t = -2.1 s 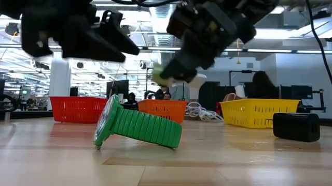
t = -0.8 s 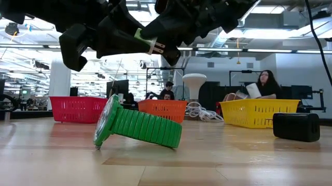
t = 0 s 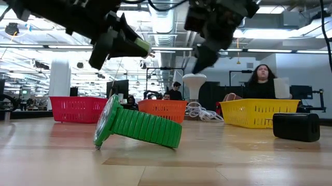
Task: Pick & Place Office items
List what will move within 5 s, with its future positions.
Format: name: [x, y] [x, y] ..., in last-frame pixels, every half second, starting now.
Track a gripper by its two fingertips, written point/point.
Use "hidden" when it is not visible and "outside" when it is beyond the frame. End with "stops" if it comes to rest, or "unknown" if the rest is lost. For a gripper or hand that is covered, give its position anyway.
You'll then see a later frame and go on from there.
light green plug adapter: [142, 48] [123, 60] [97, 87] [86, 95] hidden hidden hidden hidden hidden hidden hidden
green wristwatch: [136, 125] [136, 125] [136, 125] [136, 125] [136, 125] [136, 125] [136, 125] [136, 125] [140, 125] [146, 125] [176, 105]
robot's left gripper: [146, 45]/[146, 52] [126, 60]/[127, 60] [98, 87]/[100, 87] [92, 91]/[93, 91] [100, 87]/[101, 86] [111, 72]/[110, 66] [114, 65]/[112, 58] [116, 63]/[114, 56] [116, 63]/[115, 56] [116, 63]/[115, 56] [103, 85]/[101, 80]
robot's right gripper: [198, 64]/[194, 73] [226, 73]/[224, 73] [254, 81]/[251, 82] [255, 83]/[248, 85] [258, 80]/[251, 85] [246, 75]/[241, 82] [217, 36]/[210, 49] [180, 11]/[165, 38] [168, 88]/[155, 99] [152, 128]/[136, 131] [147, 128]/[145, 128]

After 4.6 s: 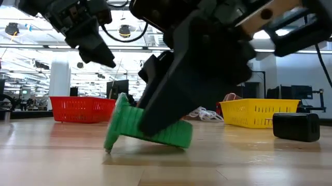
green wristwatch: [147, 126] [184, 100] [221, 74] [254, 77] [250, 89] hidden hidden hidden hidden hidden hidden
robot's left gripper: [115, 65]/[114, 59] [104, 85]/[103, 80] [126, 56]/[125, 47] [128, 53]/[126, 44] stops
robot's right gripper: [148, 124]/[137, 127] [160, 125]/[158, 126] [215, 42]/[215, 42] [256, 80]/[256, 80] [254, 92]/[254, 92] [255, 92]/[253, 92] [252, 90]/[251, 91] [256, 88]/[255, 91] [262, 85]/[264, 90] [276, 78]/[283, 87] [289, 62]/[296, 78]

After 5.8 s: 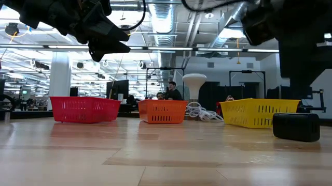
black plug adapter: [296, 127] [292, 127] [288, 127] [284, 127] [284, 127] [284, 127] [278, 127] [271, 127] [262, 127] [253, 126] [247, 126]
robot's left gripper: [130, 49]/[128, 40] [130, 48]/[128, 39] [130, 47]/[129, 38] [131, 46]/[129, 37] [131, 46]/[130, 36] [131, 45]/[130, 35] [132, 43]/[131, 33] stops
robot's right gripper: [283, 78]/[293, 93] [288, 104]/[300, 113] [284, 111]/[296, 114] [279, 100]/[290, 106] [279, 100]/[289, 106] [278, 100]/[288, 106] [287, 133]/[295, 133] [289, 136]/[293, 136] [283, 71]/[273, 83] [269, 113]/[269, 114] [256, 109]/[258, 111]

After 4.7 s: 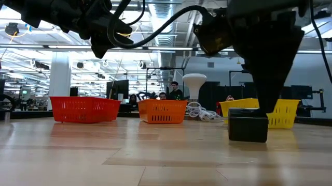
black plug adapter: [248, 126] [246, 126] [244, 126] [243, 127] [243, 127] [242, 127] [240, 127] [238, 127] [237, 127] [236, 126] [230, 102]
robot's right gripper: [263, 110]/[265, 111] [255, 108]/[255, 111] [245, 111]/[243, 113] [244, 109]/[239, 112] [238, 110]/[233, 112] [247, 128]/[242, 126] [237, 126]/[231, 126] [243, 147]/[230, 141] [239, 146]/[231, 142] [239, 143]/[231, 139] [229, 111]/[224, 111]

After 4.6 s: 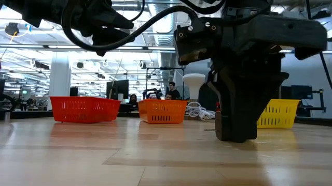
black plug adapter: [236, 126] [228, 94] [225, 71] [207, 57] [178, 59] [161, 57] [159, 58] [156, 58] [155, 58] stops
robot's left gripper: [134, 38]/[133, 27] [134, 38]/[133, 27] [135, 62]/[137, 49] [152, 70]/[157, 48] [154, 71]/[160, 50] [154, 70]/[160, 50] [155, 69]/[161, 50] [156, 66]/[160, 53] [156, 65]/[160, 53] stops
robot's right gripper: [236, 136]/[229, 134] [227, 106]/[222, 106] [225, 81]/[222, 80] [207, 67]/[206, 65] [176, 68]/[178, 66] [159, 65]/[162, 63] [153, 64]/[155, 62] [153, 65]/[155, 63] [153, 65]/[155, 63] [155, 67]/[157, 64] [159, 67]/[160, 64]

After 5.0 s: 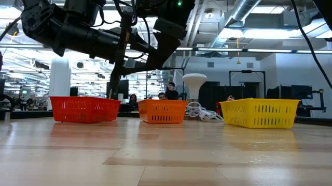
black plug adapter: [155, 61] [155, 61] [155, 61] [155, 61] [154, 62] [148, 51] [119, 74] [101, 87] hidden hidden hidden
robot's left gripper: [156, 66]/[160, 56] [156, 66]/[160, 55] [156, 66]/[160, 54] [156, 66]/[160, 55] [156, 66]/[159, 56] [149, 55]/[153, 46] [122, 69]/[126, 65] [96, 93]/[99, 94] [92, 100]/[96, 103] [91, 91]/[91, 86] [63, 81]/[52, 67]
robot's right gripper: [158, 67]/[159, 64] [168, 56]/[170, 54] [192, 54]/[191, 52] [199, 44]/[197, 42] [225, 33]/[225, 32] [229, 41]/[230, 44] [229, 50]/[229, 54] stops

